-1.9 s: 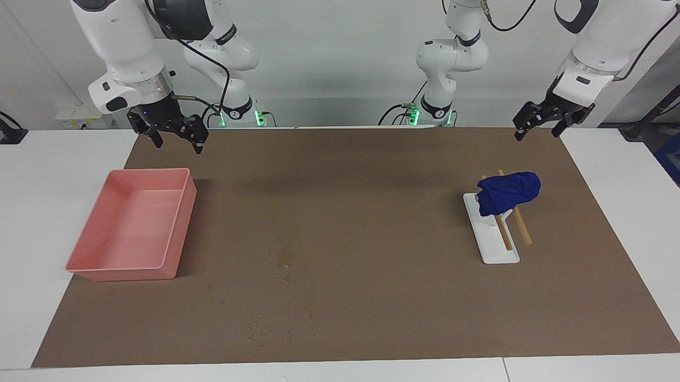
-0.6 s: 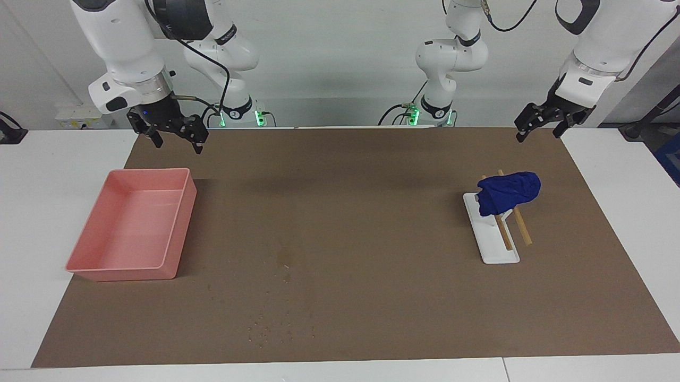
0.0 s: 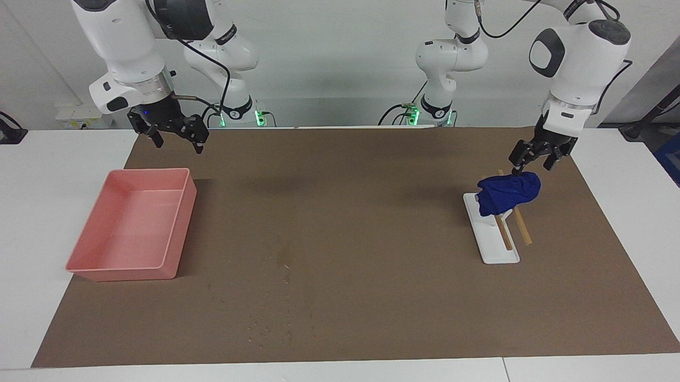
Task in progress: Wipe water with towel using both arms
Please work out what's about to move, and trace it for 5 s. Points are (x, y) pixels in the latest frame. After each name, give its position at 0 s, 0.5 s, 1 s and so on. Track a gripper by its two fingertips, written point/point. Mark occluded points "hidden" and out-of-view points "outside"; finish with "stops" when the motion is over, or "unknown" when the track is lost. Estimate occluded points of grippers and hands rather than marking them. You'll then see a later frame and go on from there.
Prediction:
blue towel: (508, 192) (508, 192) (508, 193) (508, 194) (507, 195) (485, 191) (437, 180) (382, 156) (348, 140) (324, 123) (328, 127)
robot's left gripper: (519, 173)/(548, 166) (519, 179)/(549, 173) (509, 183)/(538, 178) (509, 185)/(527, 182) (518, 187)/(523, 186) (505, 177)/(509, 174) (442, 168)/(444, 165) (390, 140)/(391, 136) (336, 116)/(336, 114) (317, 106)/(317, 103) (320, 110)/(320, 108)
robot's right gripper: (161, 145)/(198, 151) (161, 145)/(198, 151) (162, 146)/(199, 151) (163, 146)/(199, 152) (163, 146)/(199, 152) (163, 148)/(199, 155) (214, 147)/(238, 160) (271, 151)/(282, 173) (308, 140)/(317, 163) (316, 136)/(326, 158) (320, 140)/(327, 155)

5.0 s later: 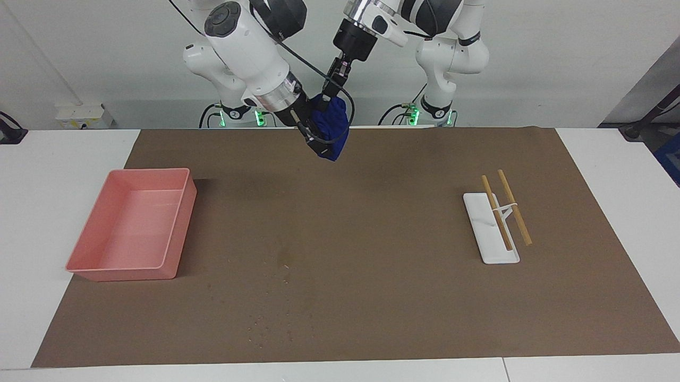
blue towel: (328, 127) (342, 139) (337, 141) (322, 150) (299, 167) (283, 221) (273, 294) (275, 309) (280, 308) (280, 290) (275, 260)
robot's left gripper: (320, 110)/(320, 108) (338, 127)/(337, 124) (338, 129)/(336, 123) (343, 129)/(338, 115) (405, 153)/(404, 132) (476, 156)/(481, 135) (528, 147)/(544, 129) (530, 147)/(554, 132) (523, 148)/(554, 138) (505, 154)/(539, 148) (502, 151)/(536, 145)
robot's right gripper: (319, 140)/(327, 155) (327, 144)/(328, 146) (325, 144)/(326, 146) (317, 149)/(318, 151) (278, 176)/(279, 178) (262, 245)/(263, 247) (259, 306)/(261, 308) (271, 317)/(272, 318) (271, 300)/(272, 302) (270, 275)/(272, 277) (263, 240)/(265, 242)

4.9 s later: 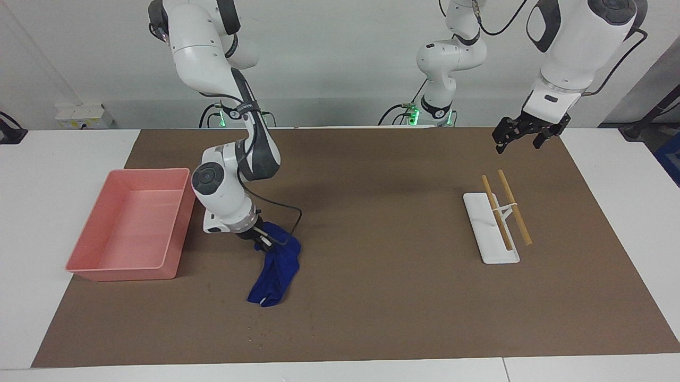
blue towel: (275, 264) (272, 233) (270, 205) (278, 198) (288, 196) (292, 220) (292, 255) (293, 270) (284, 260) (275, 226) (271, 204)
robot's right gripper: (264, 246)/(266, 248) (262, 212)/(263, 213) (260, 189)/(262, 190) (275, 180)/(276, 181) (296, 193)/(298, 194) (288, 226)/(290, 227) (278, 260)/(280, 261) (287, 272)/(289, 273) (263, 246)/(265, 247) (262, 208)/(264, 209) (258, 175)/(260, 177)

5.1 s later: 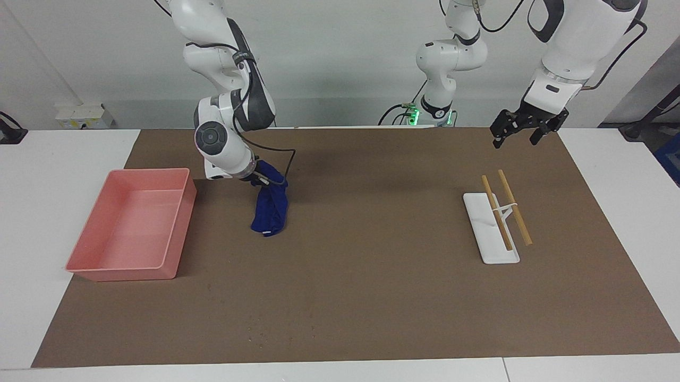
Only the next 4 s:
blue towel: (270, 199) (220, 165) (176, 168) (154, 202) (153, 212) stops
robot's right gripper: (256, 170)/(258, 172) (209, 154)/(211, 155) (131, 166)/(134, 167) (125, 207)/(128, 208) (139, 201)/(147, 203) (111, 184)/(141, 189) (128, 163)/(161, 170) (161, 145)/(197, 151) (154, 138)/(190, 145)

